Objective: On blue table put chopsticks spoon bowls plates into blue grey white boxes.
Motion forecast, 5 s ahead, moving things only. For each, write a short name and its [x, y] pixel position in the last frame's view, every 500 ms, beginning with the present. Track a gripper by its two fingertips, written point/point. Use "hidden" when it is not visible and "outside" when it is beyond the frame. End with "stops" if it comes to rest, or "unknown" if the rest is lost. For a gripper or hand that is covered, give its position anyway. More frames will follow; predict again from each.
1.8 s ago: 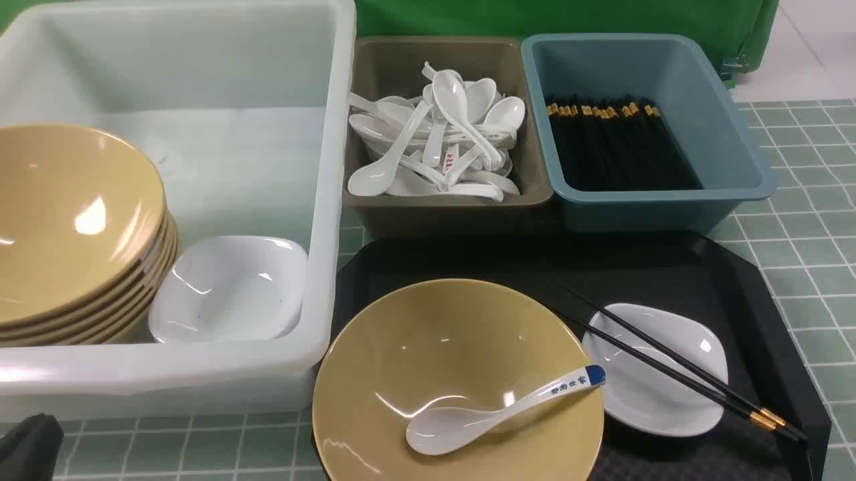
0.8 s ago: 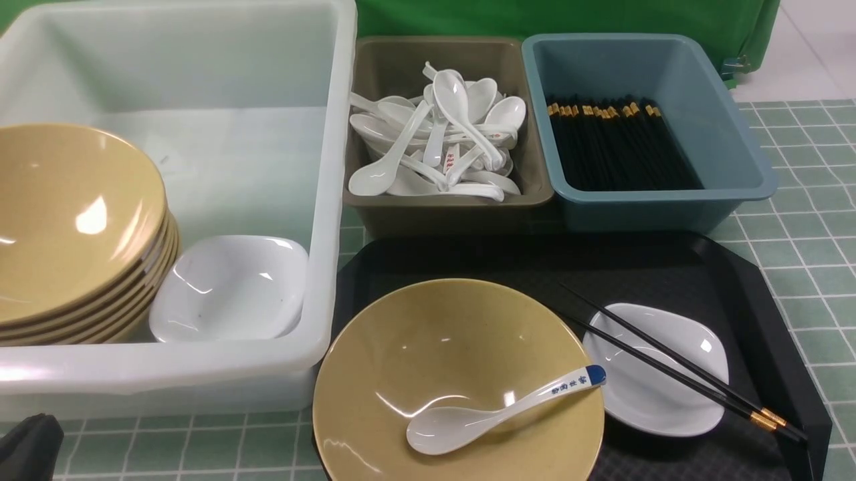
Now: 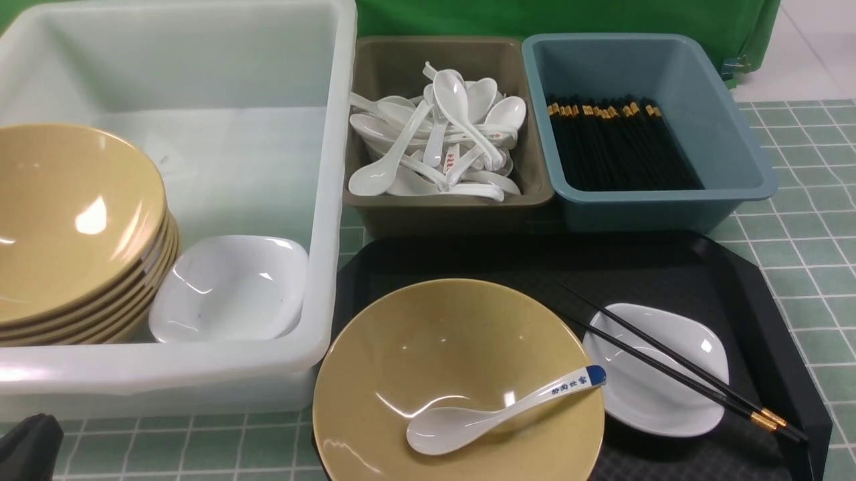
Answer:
pair of black chopsticks: [682, 366] [682, 366] [682, 366] [682, 366] [682, 366] [682, 349] [684, 263] [676, 185] [635, 135] [623, 139] hidden
robot's left gripper: [46, 429]/[47, 429] [67, 415]/[67, 414] [83, 393]/[83, 392] [6, 347]/[7, 347] [206, 311]/[207, 312] [376, 335]/[377, 335] [396, 309]/[397, 310] [477, 126]/[478, 127] [497, 29]/[498, 29] [337, 165]/[338, 166] [223, 322]/[223, 323]
robot's right gripper: outside outside outside outside [770, 366]/[774, 360] [661, 394]/[696, 342] [670, 379]/[678, 367] [645, 128]/[659, 119] [628, 68]/[651, 68] [581, 95]/[620, 74] [532, 374]/[517, 308]

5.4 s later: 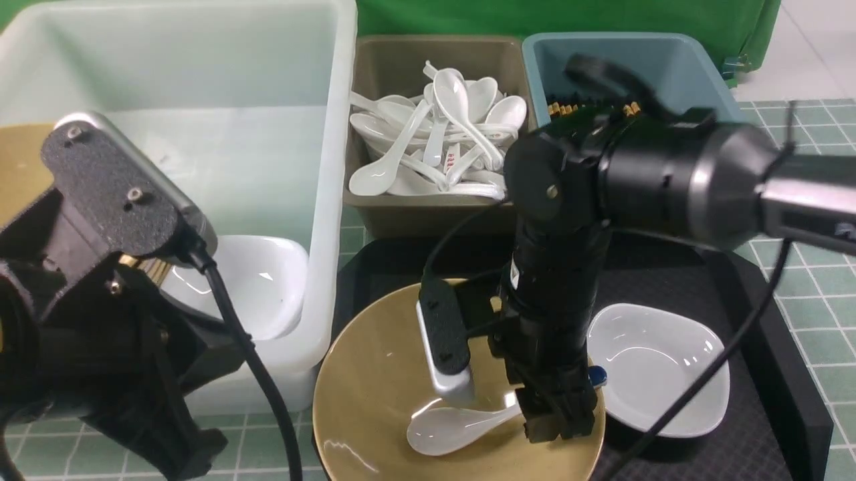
white spoon with blue tip: [500, 413] [490, 273] [459, 114] [465, 104] [471, 115] [471, 115] hidden hidden hidden [471, 115] [471, 115]
large yellow bowl: [459, 390] [463, 390] [463, 390] [463, 390] [463, 390] [485, 365] [317, 270] [32, 150] [36, 194] [37, 211] [37, 211]
small white dish: [657, 370] [657, 370] [657, 370] [657, 370] [657, 370] [667, 365] [674, 362] stops
robot's left gripper: [234, 343]/[235, 344] [249, 276]/[250, 277] [236, 144]/[237, 144] [339, 191]/[355, 198] [411, 254]/[447, 291] [443, 328]/[446, 330] [229, 129]/[232, 129] outside outside [105, 64]/[175, 55] [561, 270]/[617, 293]
robot's right gripper: [540, 441]/[523, 390] [507, 337]/[505, 324] [458, 71]/[470, 60] [473, 86]/[526, 50] [610, 140]/[641, 111] [666, 138]/[671, 132] [517, 93]/[519, 86] [406, 132]/[407, 124] [407, 137]/[409, 129] [574, 109]/[577, 102] outside

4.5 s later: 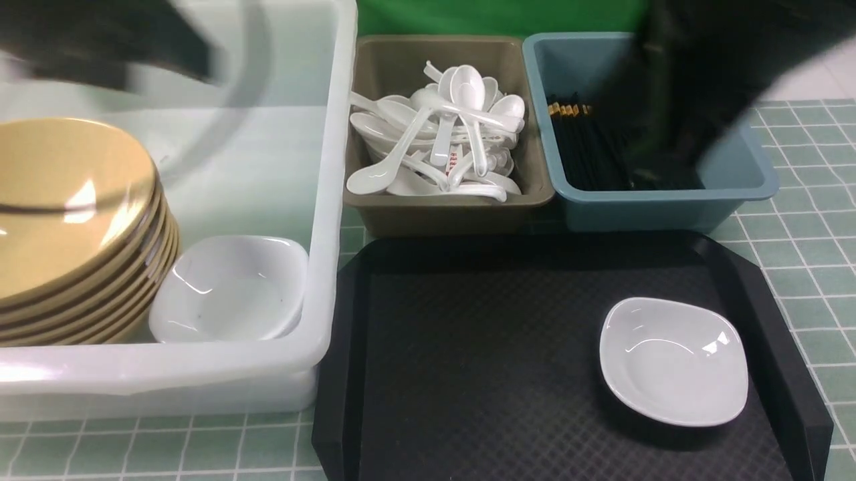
small white dish: [674, 362] [674, 362] [676, 364] [475, 276] [253, 179] [240, 225] [226, 270] [225, 286] stops
robot's left gripper: [154, 75]/[222, 69] [574, 280]/[629, 304] [629, 327]/[656, 342] [573, 147]/[574, 147] [181, 136]/[181, 136] [196, 202]/[196, 202] [195, 216]/[216, 231] [108, 70]/[164, 88] [11, 382]/[12, 382] [0, 392]/[1, 393] [1, 398]/[3, 398]
robot's right gripper: [602, 110]/[606, 104] outside outside [807, 215]/[811, 209] [470, 223]/[472, 215] [449, 217]/[451, 208] [449, 215]/[452, 205] [489, 203]/[492, 194] [656, 285]/[660, 274] [742, 244]/[748, 230] [706, 297]/[713, 281]

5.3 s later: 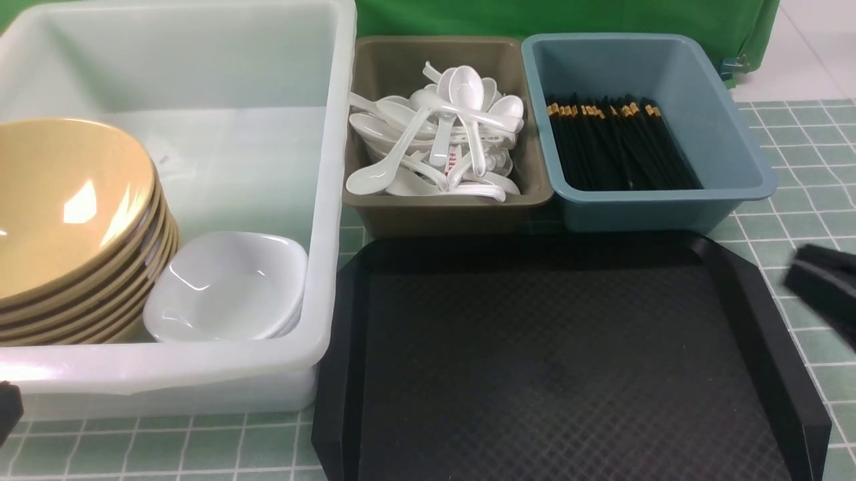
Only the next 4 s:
robot's left gripper: [1, 398]/[3, 398] [2, 399]/[3, 399] [2, 399]/[3, 399] [2, 399]/[3, 399] outside [48, 429]/[49, 429] stops
robot's right gripper: [785, 268]/[789, 264] outside outside stops

